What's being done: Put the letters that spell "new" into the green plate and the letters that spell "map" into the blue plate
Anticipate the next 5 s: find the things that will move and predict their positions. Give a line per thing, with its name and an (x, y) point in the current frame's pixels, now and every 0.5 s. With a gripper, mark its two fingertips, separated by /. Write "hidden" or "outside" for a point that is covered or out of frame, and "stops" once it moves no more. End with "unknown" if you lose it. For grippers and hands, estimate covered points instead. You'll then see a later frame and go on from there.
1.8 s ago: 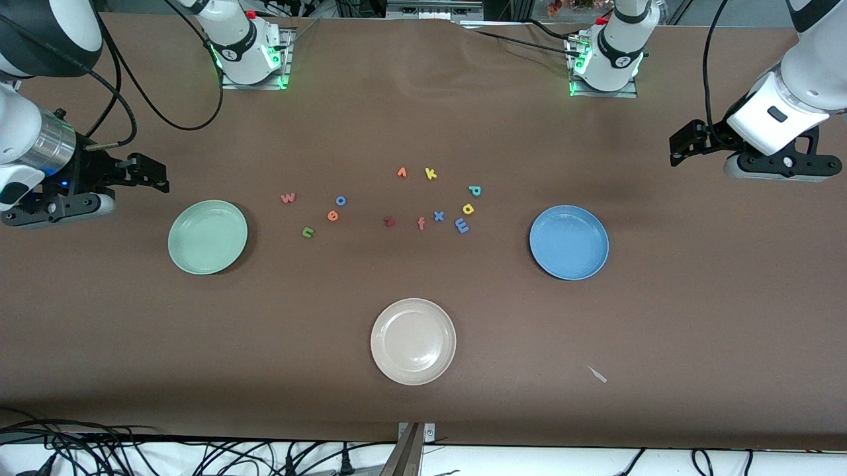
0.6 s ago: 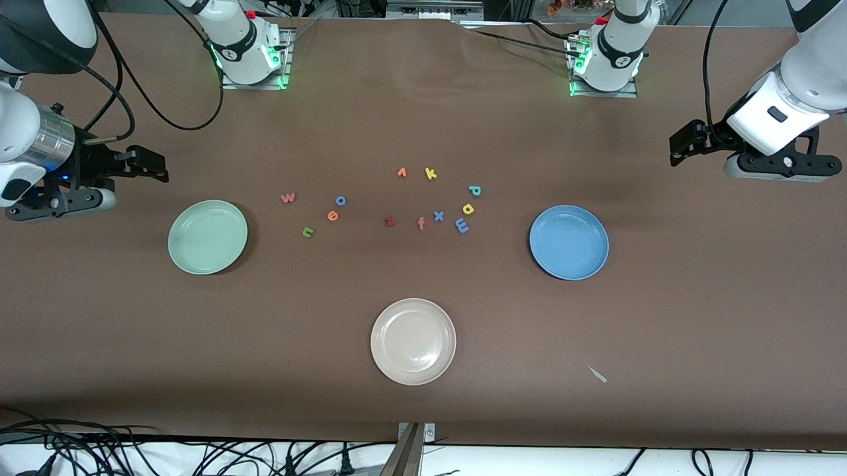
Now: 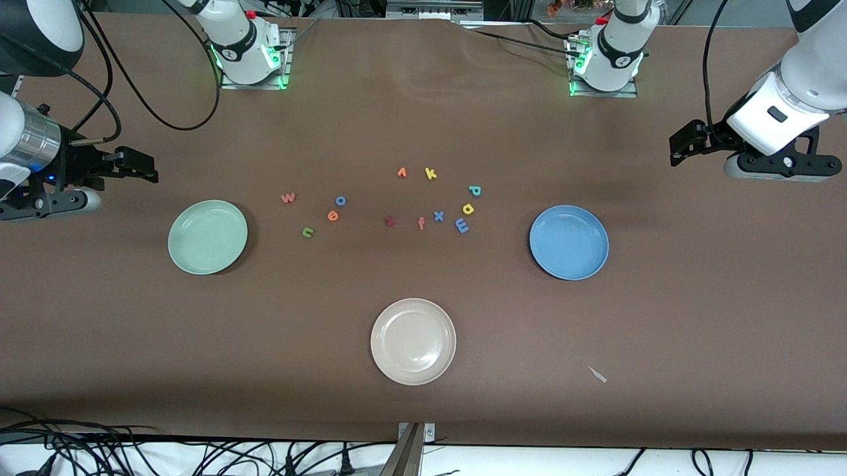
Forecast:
robot's left gripper: (673, 161)/(725, 164) (673, 161)/(725, 164) (669, 164)/(720, 166) (624, 182)/(670, 188) (584, 217)/(624, 224) (573, 219)/(612, 227) (563, 222)/(601, 230) (535, 232)/(572, 243) (484, 221)/(518, 237) (464, 218)/(497, 232) (472, 229)/(508, 233)
robot's right gripper: (106, 185)/(155, 178) (106, 185)/(155, 178) (106, 185)/(155, 178) (106, 185)/(155, 178) (106, 185)/(155, 178) (104, 185)/(153, 178) (103, 186)/(152, 179) (116, 195)/(163, 188) (126, 193)/(173, 184) (212, 209)/(253, 201) (244, 204)/(281, 197)

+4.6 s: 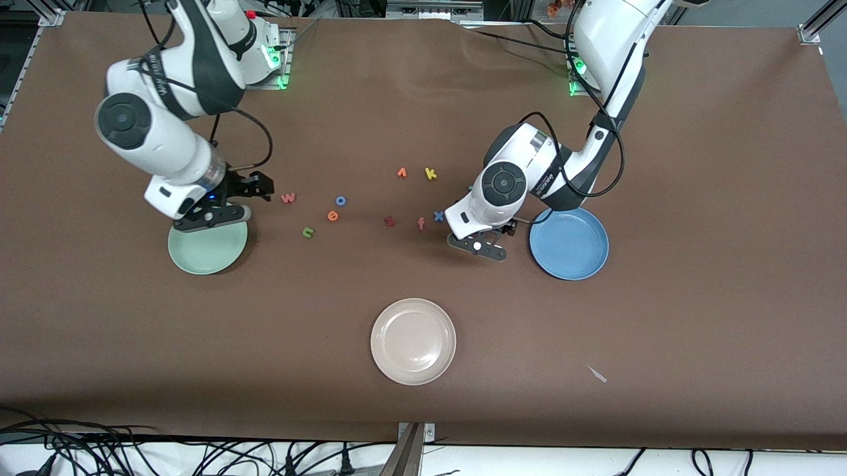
pink letter w: (288, 198) (288, 198) (288, 198) (288, 198) (288, 198) (288, 198) (288, 198) (287, 197) (267, 200) (232, 207) (218, 217)
blue letter m: hidden (461, 225) hidden hidden hidden hidden hidden hidden hidden hidden (562, 247)
robot's left gripper: (462, 219)/(497, 230) (476, 231)/(511, 234) (460, 229)/(493, 221) (448, 231)/(469, 222) (452, 229)/(464, 224) (454, 227)/(462, 223) (475, 233)/(484, 229) (536, 244)/(546, 243) (560, 244)/(573, 245) (529, 240)/(565, 243) (479, 221)/(515, 219)
robot's right gripper: (226, 206)/(266, 198) (247, 204)/(284, 196) (258, 198)/(292, 191) (266, 198)/(298, 191) (271, 200)/(302, 193) (277, 202)/(304, 195) (284, 202)/(300, 198) (285, 201)/(299, 197) (268, 202)/(281, 197) (214, 214)/(227, 208) (209, 215)/(223, 209)

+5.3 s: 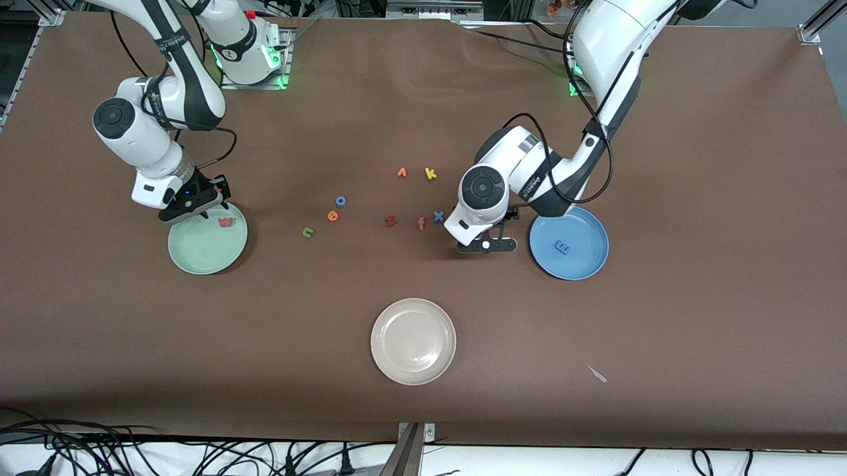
green letter n: (307, 233) (307, 233) (307, 233) (307, 233) (307, 233) (307, 233) (307, 233) (307, 233) (305, 232) (277, 229) (200, 223)
robot's left gripper: (467, 218)/(502, 217) (448, 213)/(482, 220) (429, 200)/(461, 212) (449, 201)/(478, 216) (456, 199)/(481, 213) (461, 202)/(478, 214) (463, 205)/(475, 213) (468, 210)/(477, 215) (543, 233)/(552, 240) (560, 232)/(570, 239) (547, 221)/(574, 243)
robot's right gripper: (206, 216)/(225, 207) (204, 216)/(226, 206) (231, 223)/(254, 217) (276, 229)/(299, 230) (292, 241)/(313, 244) (295, 231)/(316, 235) (298, 228)/(318, 232) (299, 229)/(316, 232) (304, 230)/(313, 231) (279, 225)/(288, 226) (194, 215)/(207, 213)

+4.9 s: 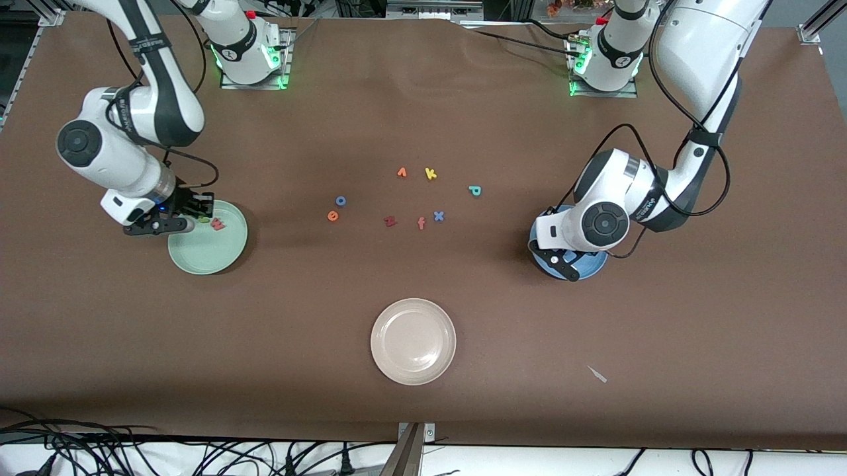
green letter n: (201, 221) (193, 232) (191, 235) (191, 235) (191, 235) (191, 235) (191, 235) (191, 235) (191, 235) (191, 235) hidden
orange letter e: (332, 216) (332, 216) (332, 216) (332, 216) (332, 216) (332, 216) (332, 216) (332, 216) (308, 219) (254, 222) (209, 226)
robot's left gripper: (552, 224)/(574, 241) (520, 213)/(552, 231) (473, 199)/(508, 202) (459, 192)/(491, 187) (460, 189)/(490, 184) (462, 190)/(488, 185) (466, 190)/(482, 187) (469, 189)/(480, 187) (476, 191)/(487, 189) (493, 195)/(505, 193) (541, 220)/(554, 220)
robot's right gripper: (199, 215)/(210, 214) (195, 215)/(219, 213) (252, 211)/(275, 214) (314, 210)/(336, 215) (323, 214)/(344, 219) (324, 213)/(345, 218) (325, 216)/(339, 219) (328, 217)/(338, 218) (307, 220)/(317, 221) (248, 221)/(259, 221) (198, 226)/(209, 224)

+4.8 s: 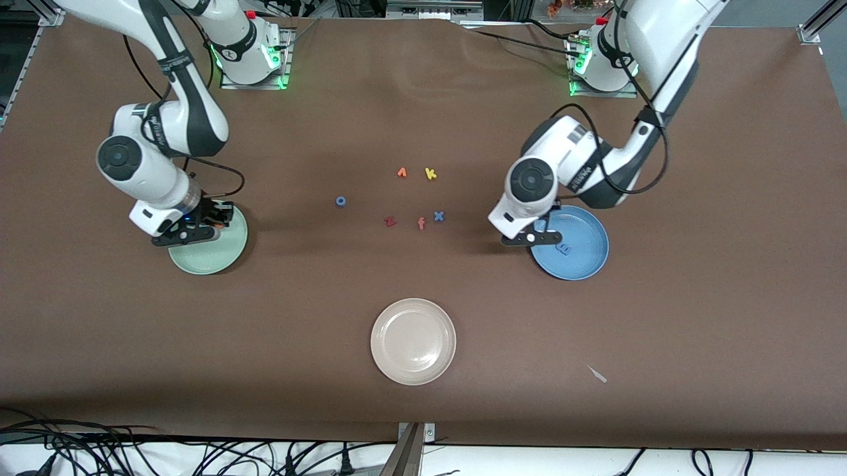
orange letter e: (217, 225) (193, 227) stops
robot's left gripper: (521, 210)/(534, 210) (562, 228)/(578, 230) (545, 227)/(581, 231) (538, 223)/(579, 229) (546, 204)/(592, 209) (586, 189)/(637, 197) (634, 184)/(686, 189) (658, 168)/(711, 176) (665, 173)/(717, 180) stops
robot's right gripper: (214, 225)/(226, 224) (179, 224)/(202, 220) (172, 224)/(208, 217) (163, 225)/(202, 218) (96, 197)/(147, 187) (54, 165)/(111, 156) (57, 160)/(113, 150) (62, 161)/(118, 151) (71, 164)/(124, 153) stops

